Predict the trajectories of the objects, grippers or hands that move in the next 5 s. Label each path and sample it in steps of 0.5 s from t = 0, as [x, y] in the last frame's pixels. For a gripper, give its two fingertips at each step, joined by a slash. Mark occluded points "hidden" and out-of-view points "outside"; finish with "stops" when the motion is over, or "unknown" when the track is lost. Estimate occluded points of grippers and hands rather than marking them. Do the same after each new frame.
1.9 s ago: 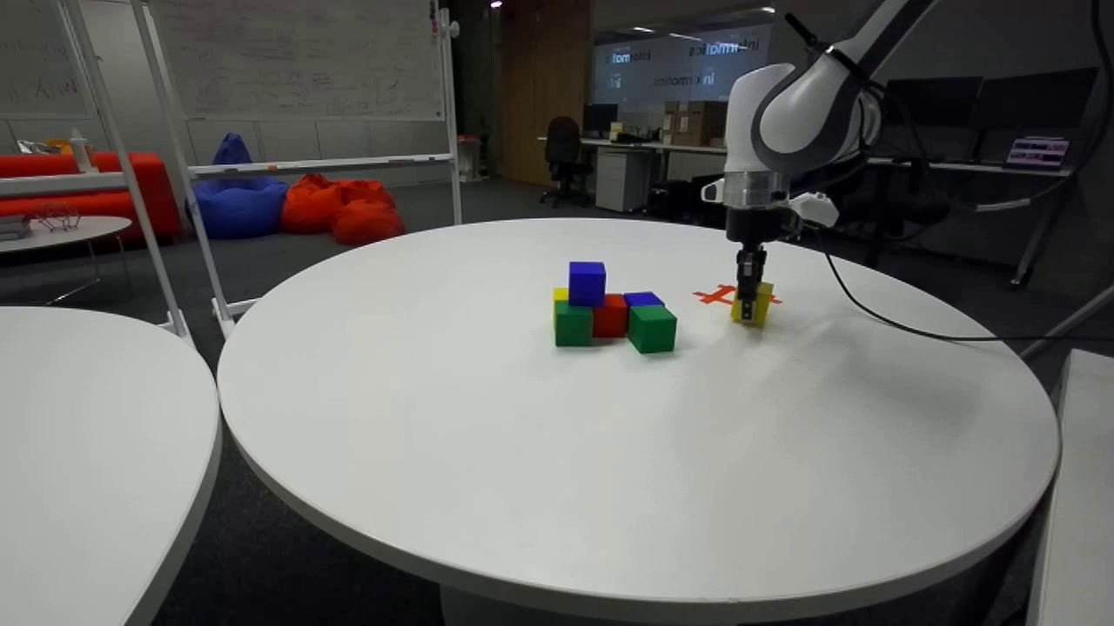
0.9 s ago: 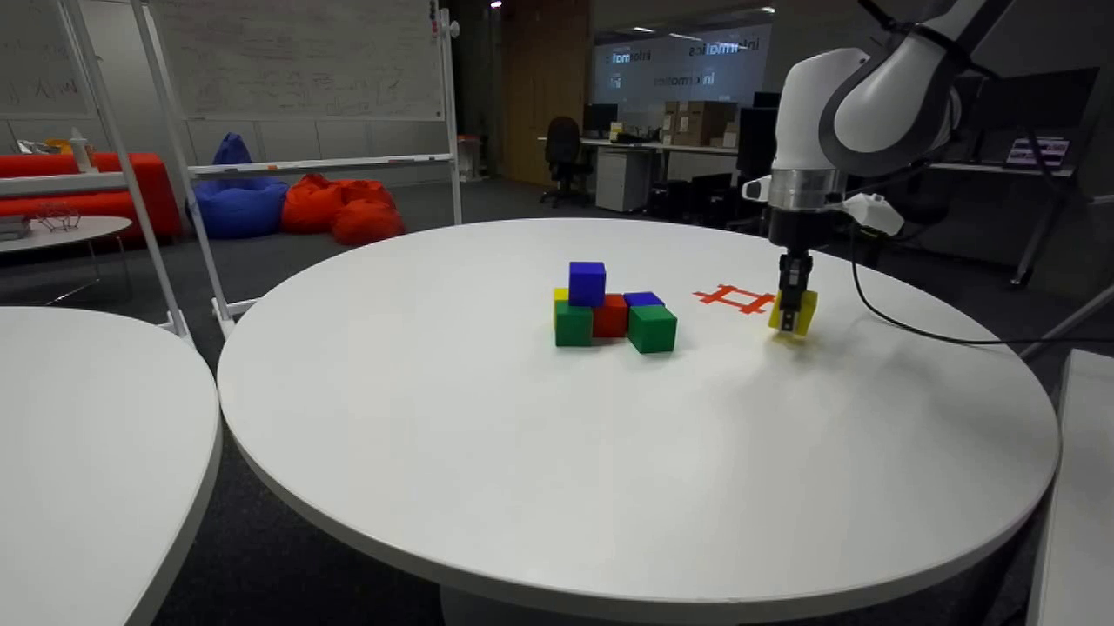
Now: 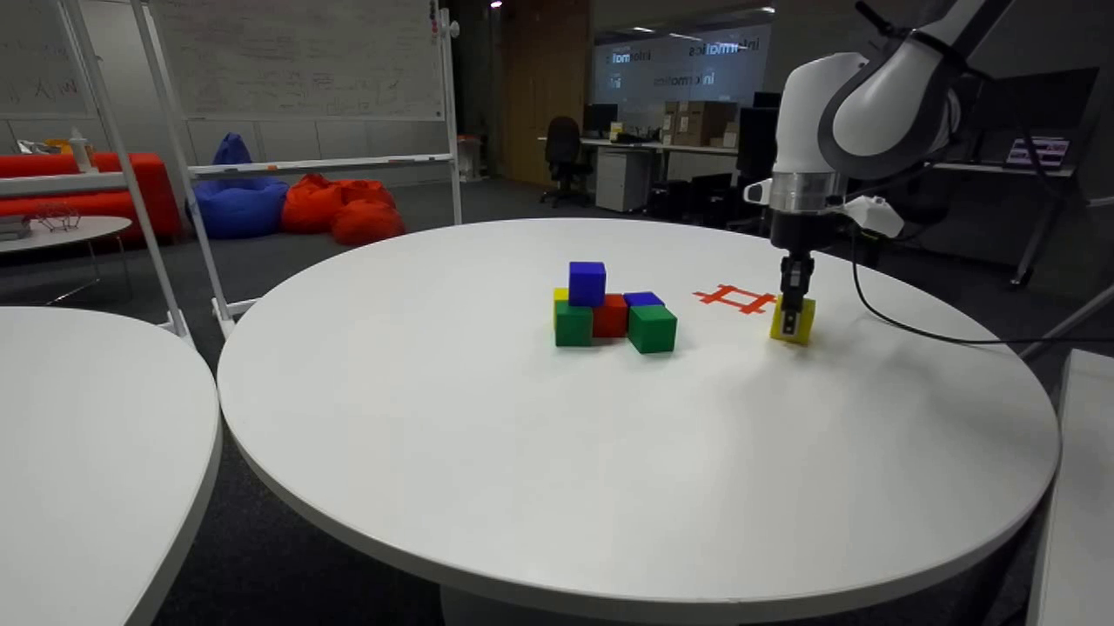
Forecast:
gripper: [789, 320]/[788, 334] [791, 314]/[789, 334] [791, 314]/[789, 334] [787, 310]/[784, 331] [790, 315]/[792, 337] [802, 313]/[810, 339] [817, 302]/[829, 331] [818, 301]/[829, 330] [803, 275]/[818, 308] [787, 248]/[802, 283] [788, 249]/[797, 282]

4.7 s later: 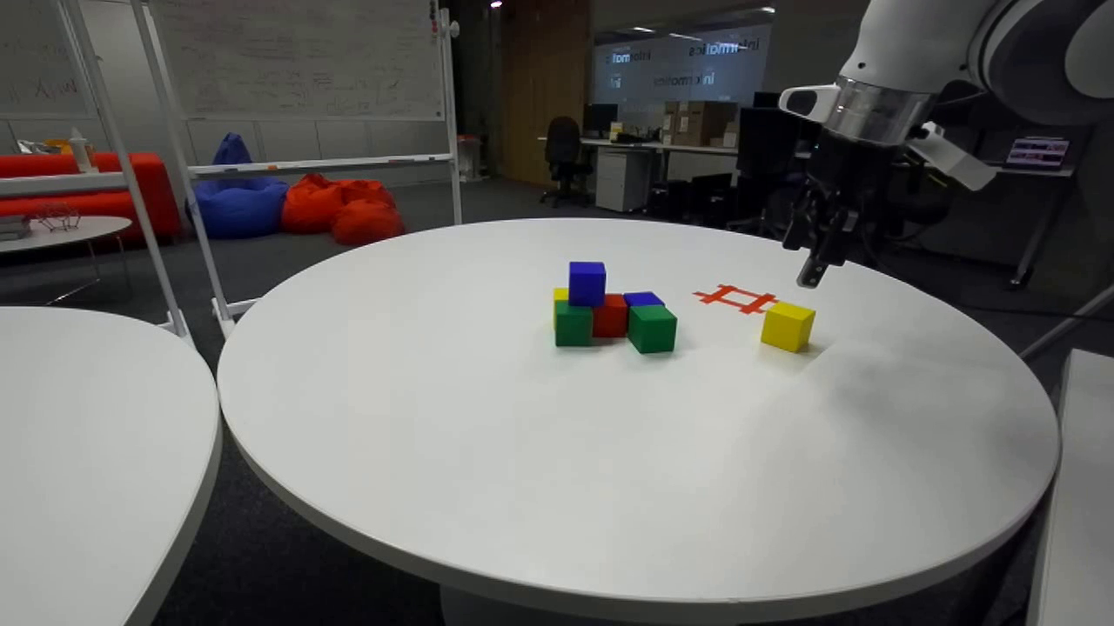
gripper: [787, 249]/[802, 284] [788, 248]/[788, 275] [788, 241]/[772, 256] [786, 240]/[767, 252] [786, 236]/[760, 243] [773, 225]/[746, 229] [805, 239]/[774, 247] [823, 233]/[788, 241] [823, 234]/[788, 243] [808, 237]/[778, 251] [772, 249]/[754, 273]

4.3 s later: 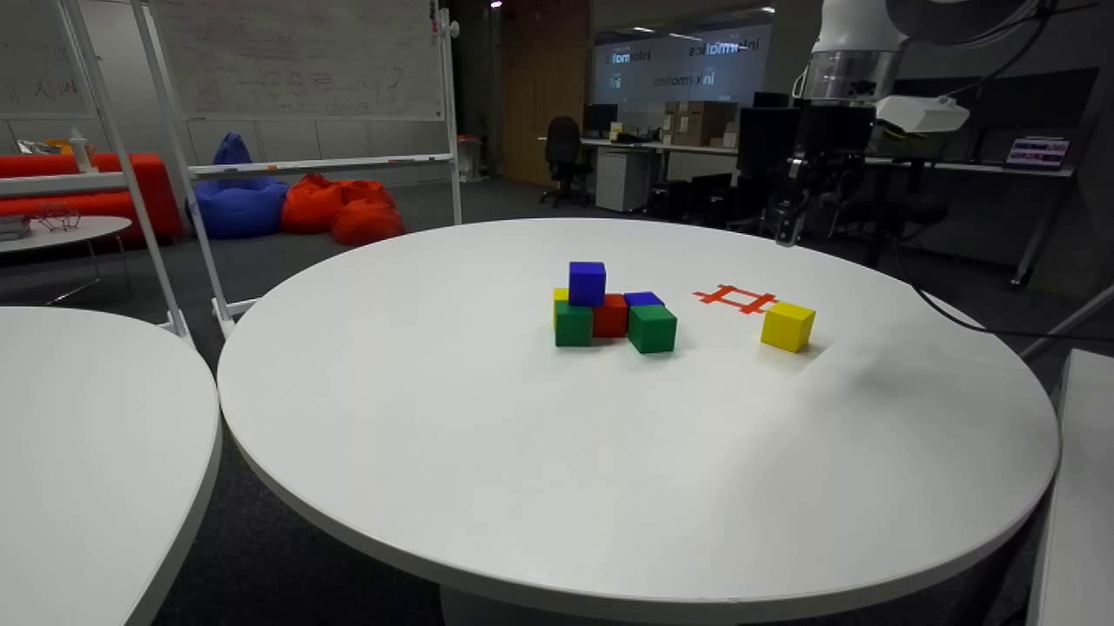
gripper: [818, 235]/[785, 245] [790, 244]/[767, 263] [763, 250]/[747, 277] [762, 248]/[743, 271] [731, 240]/[709, 259] [730, 240]/[708, 258] [697, 248]/[675, 263] [679, 262]/[657, 279] [679, 262]/[657, 279] [677, 265]/[657, 283] [662, 268]/[646, 293]

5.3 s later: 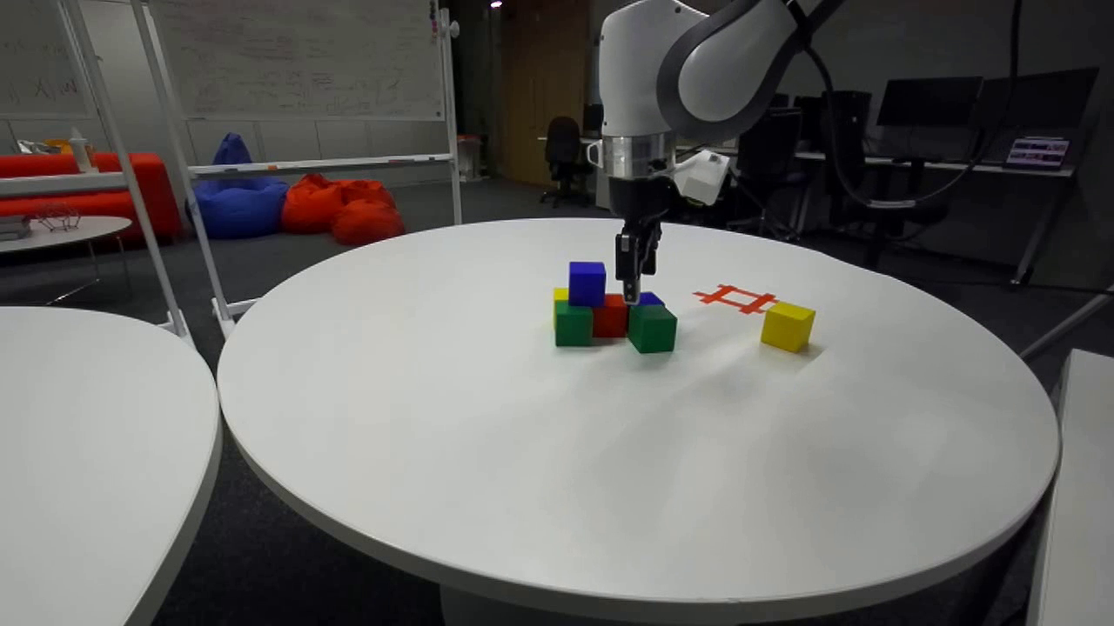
gripper: [647, 274]/[633, 302] [642, 275]/[628, 303] [639, 277]/[626, 306] [635, 275]/[629, 307] [634, 276]/[628, 308] [630, 278]/[625, 312] [622, 285]/[620, 321] [621, 284]/[619, 320] [619, 285]/[616, 321] [611, 285]/[609, 321] [602, 287]/[600, 323]

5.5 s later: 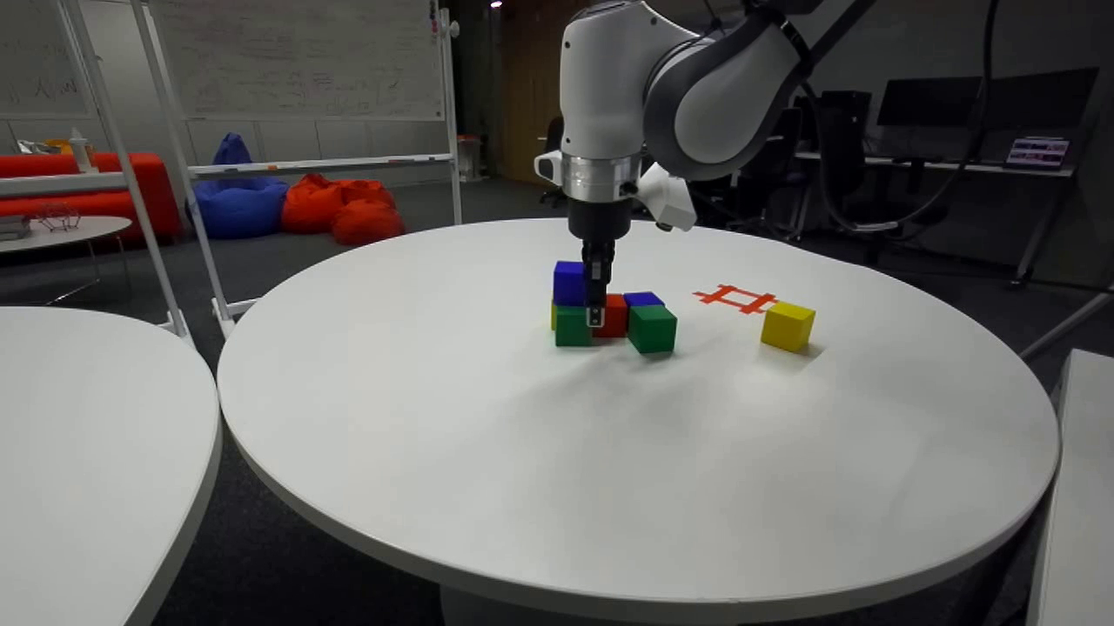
blue cube: [571, 283] [570, 283] [569, 283] [569, 283] [567, 283] [562, 283] [558, 283] [555, 283] [555, 283] [554, 283] [538, 299]

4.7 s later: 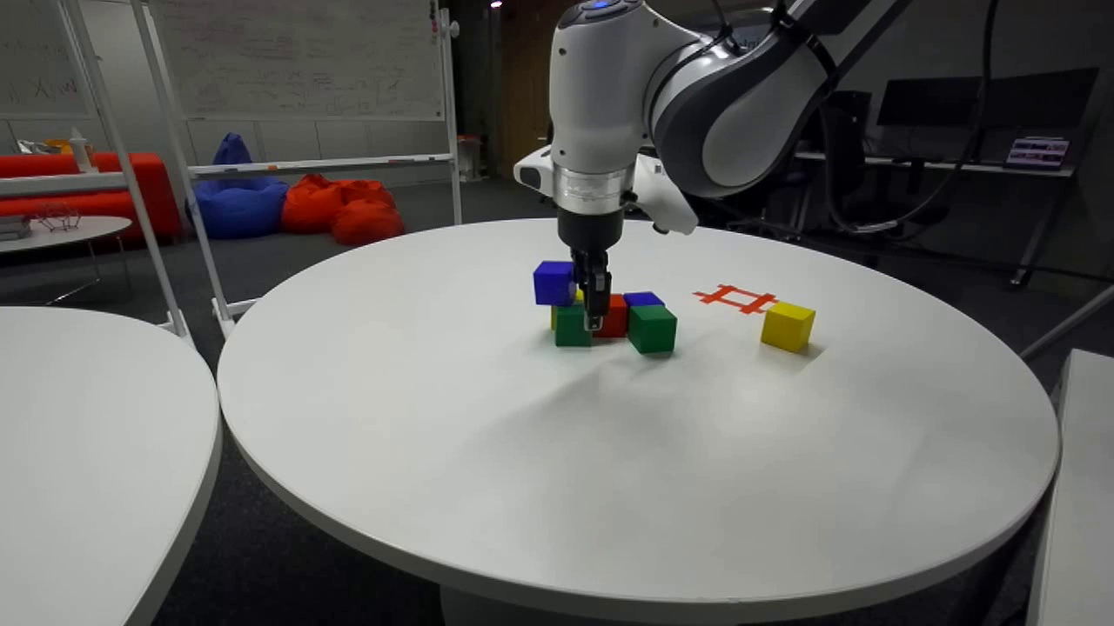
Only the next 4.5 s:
blue cube: [554, 283] [531, 306] [469, 315] [405, 324] [392, 325] stops

